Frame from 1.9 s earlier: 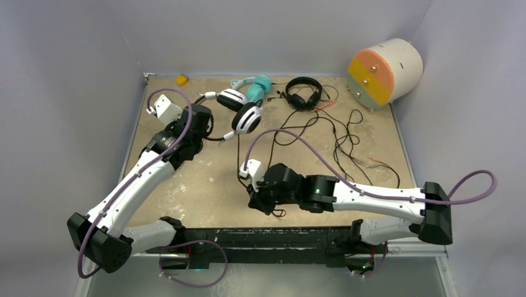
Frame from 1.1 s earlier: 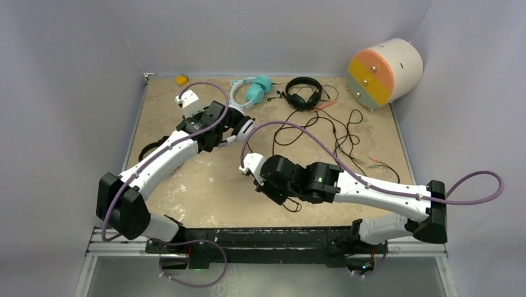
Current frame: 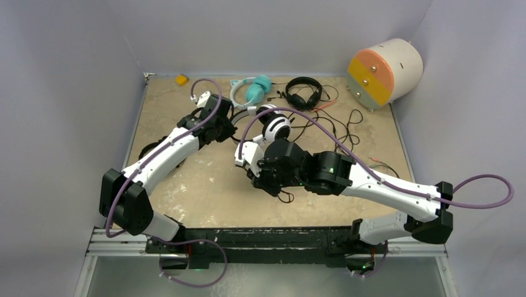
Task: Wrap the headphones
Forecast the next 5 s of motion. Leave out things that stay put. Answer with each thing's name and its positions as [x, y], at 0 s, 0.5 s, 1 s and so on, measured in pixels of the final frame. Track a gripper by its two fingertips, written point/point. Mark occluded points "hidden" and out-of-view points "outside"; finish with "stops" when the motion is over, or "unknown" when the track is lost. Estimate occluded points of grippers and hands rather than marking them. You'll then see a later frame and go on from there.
white and black headphones: [263, 126] [264, 138] [259, 157] [257, 168] [256, 177] [260, 173] [264, 169] [270, 153] [258, 111] [227, 89] [198, 101]
robot's left gripper: [232, 132]/[233, 132] [240, 140]/[242, 139] [232, 147]/[233, 147] [222, 141]/[224, 141] [234, 159]/[235, 160] [237, 154]/[238, 154] [242, 154]/[243, 154] [247, 138]/[248, 138] [238, 108]/[239, 107] [200, 95]/[201, 93] [162, 118]/[163, 117]
robot's right gripper: [253, 185]/[253, 185] [258, 164]/[258, 164] [265, 156]/[265, 156] [293, 145]/[293, 145] [287, 131]/[287, 131] [298, 134]/[298, 134] [279, 147]/[280, 146] [267, 151]/[269, 149] [255, 167]/[257, 165] [247, 188]/[247, 188] [228, 188]/[228, 188]

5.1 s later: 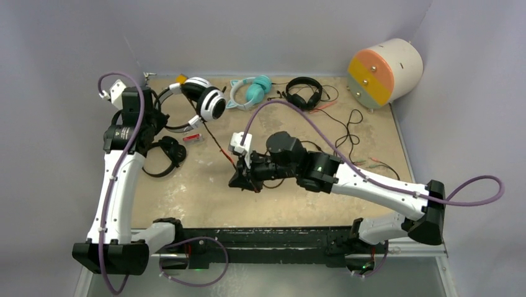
white and black headphones: [193, 103] [217, 140] [235, 165] [249, 167] [242, 137] [234, 106] [217, 110] [210, 137] [219, 150] [229, 156] [242, 157]
robot's left gripper: [160, 119]/[161, 118] [185, 134]/[186, 133] [211, 145]/[213, 145] [228, 146]/[229, 146] [230, 127]/[231, 127] [224, 111]/[225, 111] [182, 120]/[183, 119] [174, 135]/[176, 134] [186, 137]/[188, 137] [206, 144]/[207, 144] [219, 145]/[220, 145]
robot's right gripper: [229, 183]/[229, 183] [248, 156]/[248, 156] [267, 138]/[267, 138] [275, 149]/[277, 147] [264, 150]/[268, 147] [248, 173]/[249, 173] [235, 191]/[235, 191] [226, 161]/[226, 161] [253, 137]/[254, 137] [255, 135]/[257, 132] [265, 138]/[267, 137]

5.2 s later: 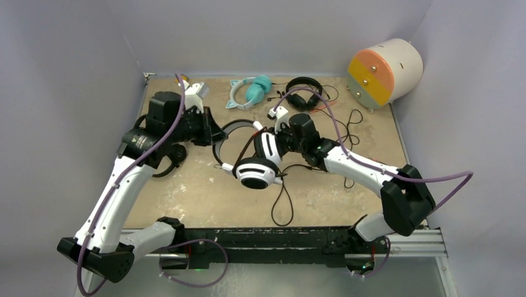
white and black headphones: [250, 154] [254, 129] [239, 111] [214, 98] [196, 113] [209, 134] [218, 149] [229, 161] [246, 171] [255, 166] [260, 143]
robot's left gripper: [227, 136]/[228, 136] [230, 116]/[231, 115] [209, 88]/[210, 87] [176, 103]/[177, 102] [152, 120]/[153, 119] [177, 132]/[179, 131] [179, 139]/[180, 139] [201, 146]/[202, 146] [228, 154]/[229, 155] [231, 143]/[233, 144] [230, 128]/[232, 128]
robot's right gripper: [263, 147]/[264, 146] [255, 155]/[257, 153] [246, 182]/[246, 182] [240, 198]/[240, 198] [239, 209]/[239, 209] [253, 186]/[253, 186] [274, 155]/[274, 155] [276, 131]/[276, 131] [284, 124]/[284, 124] [275, 140]/[275, 140] [263, 153]/[264, 152]

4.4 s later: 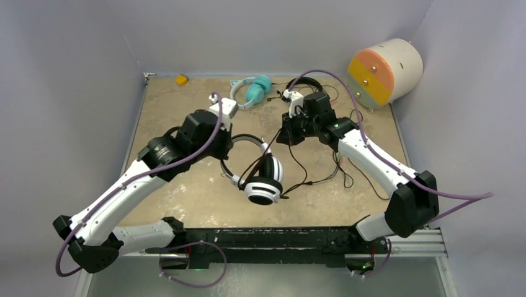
white and black headphones: [254, 169] [260, 146] [251, 122] [222, 98] [212, 122] [225, 160] [238, 172] [249, 171] [253, 152] [254, 130] [248, 102]
robot's left gripper: [232, 145]/[234, 145] [228, 133]/[230, 133] [235, 94]/[236, 94] [181, 95]/[182, 94] [173, 124]/[175, 123] [192, 147]/[194, 146] [211, 154]/[213, 154] [230, 159]/[231, 159] [226, 136]/[227, 136] [231, 107]/[232, 107] [219, 92]/[220, 92]
robot's right gripper: [277, 139]/[278, 139] [265, 152]/[266, 151] [259, 172]/[260, 170] [246, 204]/[246, 204] [244, 190]/[244, 190] [251, 148]/[251, 148] [270, 118]/[270, 118] [269, 138]/[269, 138] [266, 148]/[267, 148] [261, 160]/[264, 157] [262, 172]/[262, 172]

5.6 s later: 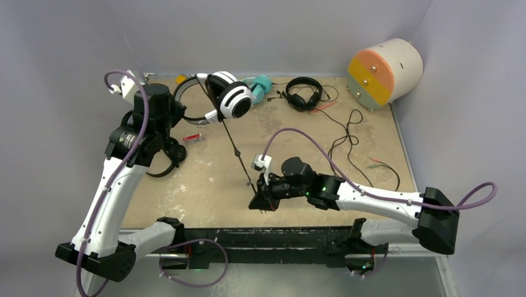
white and black headphones: [215, 97] [219, 130] [234, 157] [246, 170] [250, 177] [249, 176] [233, 166] [212, 164] [203, 162] stops
small red and white box: [193, 139] hidden hidden hidden hidden hidden [193, 139] [188, 138] [178, 138] hidden [178, 138]
robot's left gripper: [177, 104]/[178, 102] [177, 125]/[179, 124] [209, 146]/[210, 146] [224, 152]/[225, 152] [231, 157]/[232, 157] [223, 163]/[224, 163] [207, 172]/[208, 171] [178, 180]/[179, 178] [173, 173]/[183, 155] [226, 155]/[228, 154] [231, 161]/[232, 160]
robot's right gripper: [249, 207]/[249, 206] [250, 185]/[250, 184] [262, 146]/[263, 145] [274, 149]/[274, 149] [268, 164]/[271, 162] [273, 172]/[285, 168] [278, 171]/[291, 166] [280, 166]/[294, 161] [283, 164]/[298, 159] [287, 162]/[302, 156] [288, 160]/[304, 155]

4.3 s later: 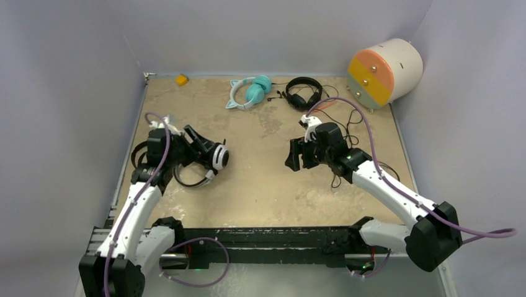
black headset with microphone: [303, 94] [303, 94] [303, 94] [303, 94] [303, 93] [303, 93] [304, 94] [309, 98] [289, 142] [283, 171] [279, 174]
robot's left gripper: [201, 152]/[213, 144] [238, 163]/[239, 163] [218, 150]/[218, 149] [214, 143]/[230, 137] [199, 149]/[220, 139] [210, 143]/[231, 137] [214, 142]/[234, 138] [221, 139]/[240, 139] [222, 142]/[241, 140] [246, 159]/[263, 162] [245, 158]/[265, 162]
robot's right gripper: [286, 162]/[301, 157] [287, 161]/[303, 156] [291, 151]/[308, 148] [303, 114]/[325, 120] [313, 97]/[331, 107] [310, 90]/[327, 101] [311, 98]/[317, 102] [321, 109]/[323, 111] [305, 146]/[308, 146] [304, 168]/[307, 166] [299, 170]/[302, 168]

